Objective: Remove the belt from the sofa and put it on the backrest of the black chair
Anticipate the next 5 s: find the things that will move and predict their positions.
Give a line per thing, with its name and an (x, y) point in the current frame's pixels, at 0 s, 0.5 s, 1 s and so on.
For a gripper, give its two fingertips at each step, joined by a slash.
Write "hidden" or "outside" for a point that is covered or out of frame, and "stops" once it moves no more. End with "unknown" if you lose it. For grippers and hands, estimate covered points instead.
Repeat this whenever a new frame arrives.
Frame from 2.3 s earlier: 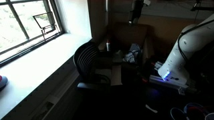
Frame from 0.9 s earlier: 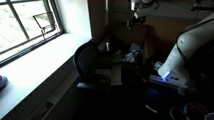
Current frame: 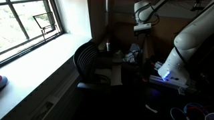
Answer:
brown leather belt: (134, 55) (134, 55) (134, 55) (134, 55) (134, 55) (134, 55) (134, 55) (134, 55) (134, 55) (133, 53) (131, 50)
black two-finger gripper: (137, 39)/(148, 38) (139, 36)/(148, 37) (139, 35)/(147, 37) (138, 43)/(143, 44) (132, 46)/(137, 46) (132, 48)/(136, 47) (130, 53)/(135, 51) (130, 56)/(135, 54) (131, 56)/(134, 55) (131, 50)/(133, 50) (131, 43)/(132, 43)

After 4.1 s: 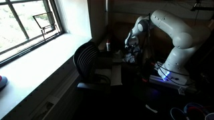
brown leather belt: (134, 56) (132, 53) (130, 50) (130, 44) (132, 40) (130, 40) (120, 33) (110, 28) (100, 25) (91, 22) (73, 23)
black two-finger gripper: (132, 55)/(133, 55) (131, 48)/(133, 48) (131, 41)/(132, 41) (131, 33)/(132, 32) (132, 27)/(133, 27) (129, 25)/(130, 25) (117, 13)/(118, 13) (110, 6)/(111, 6) outside outside outside

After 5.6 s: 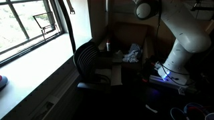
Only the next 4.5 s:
brown leather belt: (70, 23) (75, 21) (81, 18) (69, 23) (71, 25) (78, 26) (84, 27) (85, 37) (87, 47) (88, 56)
black two-finger gripper: outside outside outside (53, 2)/(55, 1) (60, 5)/(61, 4) (68, 8)/(69, 8) (76, 12)/(77, 12) (77, 18)/(81, 17) (78, 24)/(84, 22) (80, 30)/(88, 27)

